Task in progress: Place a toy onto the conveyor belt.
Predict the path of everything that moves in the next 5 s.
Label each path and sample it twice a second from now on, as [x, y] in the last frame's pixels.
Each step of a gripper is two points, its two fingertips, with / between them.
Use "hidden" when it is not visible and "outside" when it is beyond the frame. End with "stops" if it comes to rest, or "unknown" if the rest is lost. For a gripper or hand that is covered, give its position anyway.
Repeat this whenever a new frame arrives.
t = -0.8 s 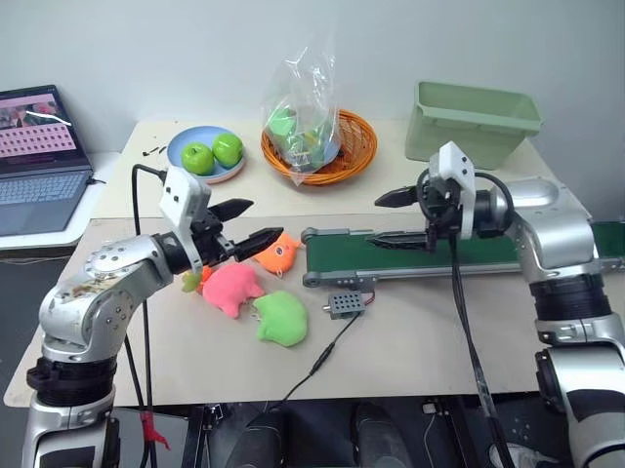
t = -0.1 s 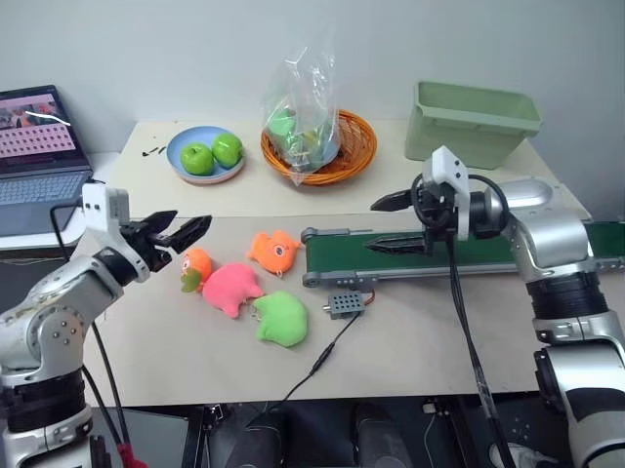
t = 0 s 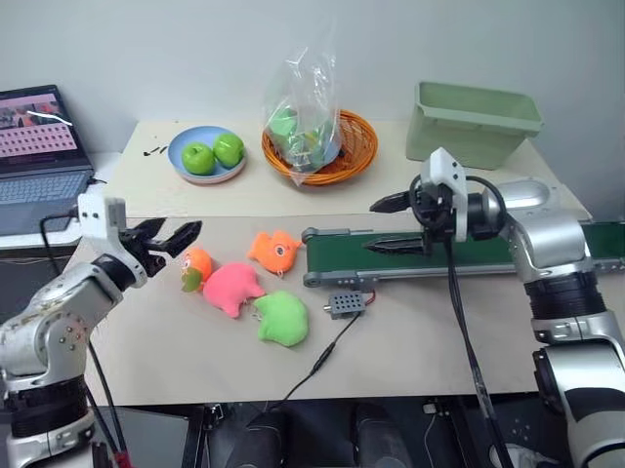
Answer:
orange plush toy with green leaf: [197, 270] [201, 268] [197, 268] [188, 268] [220, 240] [277, 227] [335, 229] [344, 237] [368, 245] [414, 244] [469, 244]
left gripper: [166, 218]/[202, 221] [159, 247]/[196, 247] [164, 260]/[198, 261] [175, 264]/[201, 264] [211, 233]/[227, 239] [271, 216]/[279, 227] [331, 217]/[338, 228] [343, 223]/[348, 238] [336, 218]/[347, 246] [311, 213]/[327, 240] [267, 204]/[292, 232]
right gripper: [369, 209]/[362, 245] [364, 209]/[360, 247] [366, 207]/[362, 247] [372, 201]/[366, 243] [372, 201]/[366, 243] [372, 206]/[366, 248] [388, 213]/[379, 254] [395, 215]/[385, 255] [396, 214]/[385, 254] [401, 211]/[390, 252] [398, 205]/[389, 244]

